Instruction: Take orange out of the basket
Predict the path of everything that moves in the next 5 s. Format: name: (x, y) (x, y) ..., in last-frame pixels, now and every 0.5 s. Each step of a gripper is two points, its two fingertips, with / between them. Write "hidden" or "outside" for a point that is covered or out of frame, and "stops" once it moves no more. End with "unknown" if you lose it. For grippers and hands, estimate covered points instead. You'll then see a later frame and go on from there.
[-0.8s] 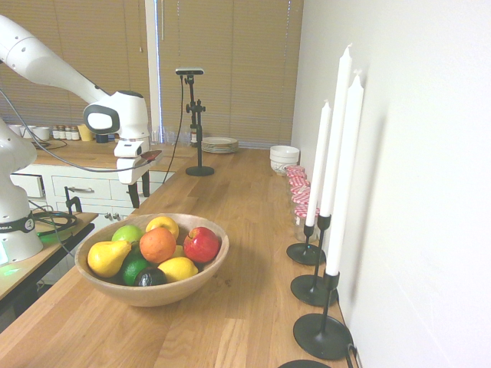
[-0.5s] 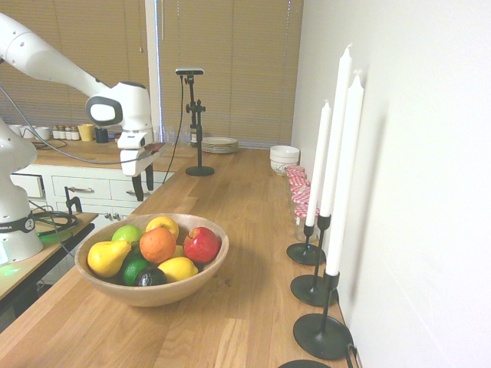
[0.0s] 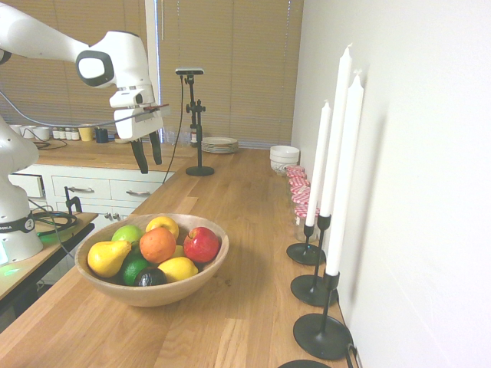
orange: (157, 245) (157, 245) (157, 245) (157, 245) (157, 243) (156, 241) (165, 189) (179, 155) (187, 169) (190, 201) (191, 209)
robot gripper: (145, 173)/(159, 163) (147, 197)/(169, 184) (150, 233)/(175, 215) (153, 268)/(177, 245) (152, 268)/(175, 245) (152, 267)/(173, 245) (165, 211)/(181, 194) (182, 171)/(190, 160) (190, 183)/(195, 173) (193, 215)/(199, 202) (193, 222)/(199, 210)

